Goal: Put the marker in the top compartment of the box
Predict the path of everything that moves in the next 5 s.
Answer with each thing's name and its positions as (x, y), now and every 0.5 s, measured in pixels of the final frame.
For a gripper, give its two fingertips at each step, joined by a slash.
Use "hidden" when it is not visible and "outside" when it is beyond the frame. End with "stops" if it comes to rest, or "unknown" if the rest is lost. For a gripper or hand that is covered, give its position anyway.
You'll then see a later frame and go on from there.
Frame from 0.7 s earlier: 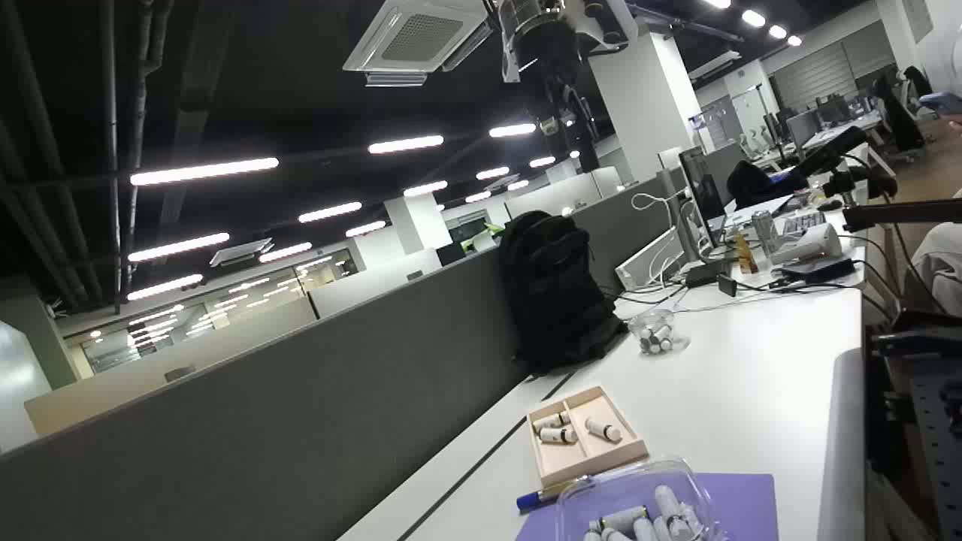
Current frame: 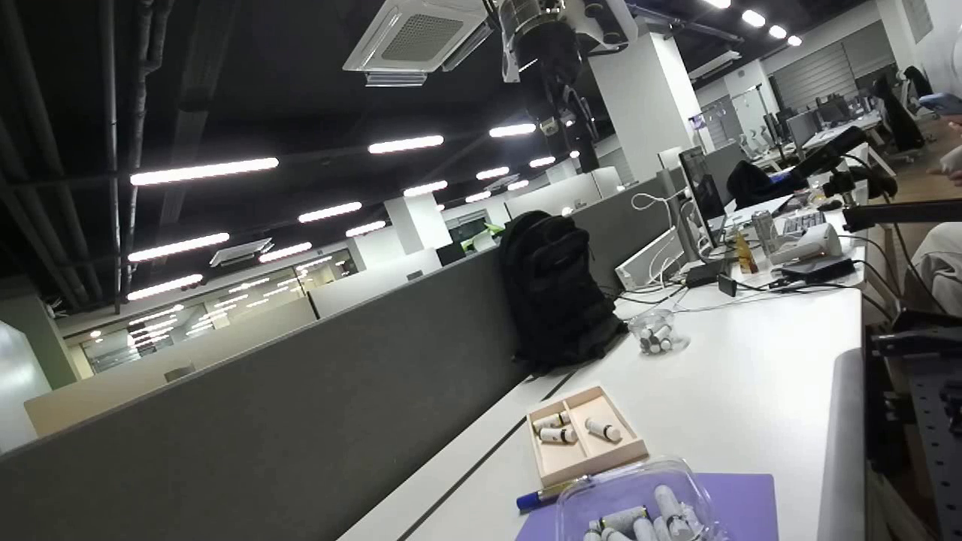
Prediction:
gripper: (588, 171)/(561, 157) (588, 171)/(561, 157) (563, 215)/(542, 212) (540, 295)/(525, 305) (538, 335)/(532, 353) (560, 362)/(560, 383) (573, 373)/(575, 395) (554, 401)/(555, 429) (555, 446)/(553, 480) (560, 461)/(557, 496) (575, 461)/(571, 496)

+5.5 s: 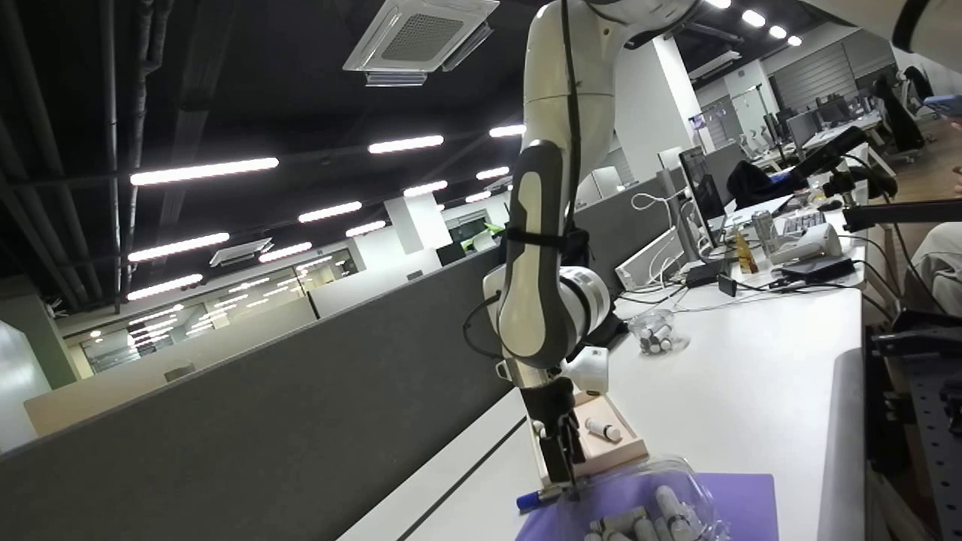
marker with blue cap: (553, 491) (553, 491) (553, 489) (554, 492) (555, 496) (544, 489) (531, 446) (547, 428) (567, 417) (571, 436) (565, 451)
gripper: (578, 462)/(574, 496) (576, 468)/(573, 502) (580, 471)/(577, 506) (582, 473)/(578, 506) (576, 485)/(574, 502) (564, 484)/(562, 492) (543, 444)/(541, 451) (563, 411)/(559, 417) (582, 416)/(577, 422) (589, 432)/(583, 439) (588, 428)/(569, 447)

